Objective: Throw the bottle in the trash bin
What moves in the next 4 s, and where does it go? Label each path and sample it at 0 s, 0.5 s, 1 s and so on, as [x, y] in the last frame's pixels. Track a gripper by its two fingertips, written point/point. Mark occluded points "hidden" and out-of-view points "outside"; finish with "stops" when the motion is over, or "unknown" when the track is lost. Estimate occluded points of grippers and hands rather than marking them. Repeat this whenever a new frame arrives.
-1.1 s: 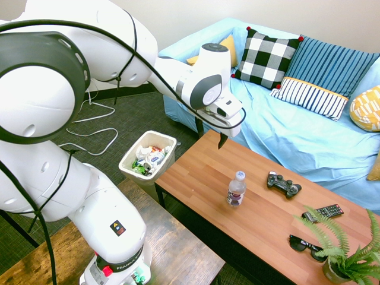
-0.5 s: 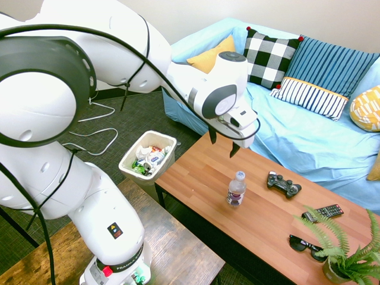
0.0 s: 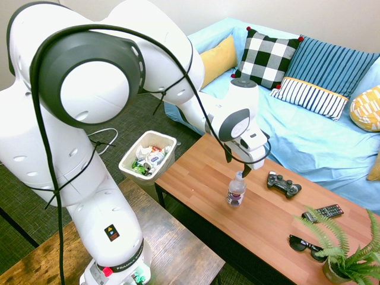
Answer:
clear plastic bottle with purple label: [236, 190] [236, 190] [236, 190] [237, 190] [228, 160] [195, 123] [159, 124] [149, 132] [151, 134]
gripper: [244, 175]/[231, 161] [246, 186]/[233, 172] [246, 186]/[233, 172] [244, 183]/[236, 174] [242, 160]/[237, 155] [189, 104]/[184, 102] [146, 110]/[142, 108] [144, 121]/[141, 120] [147, 121]/[143, 120]

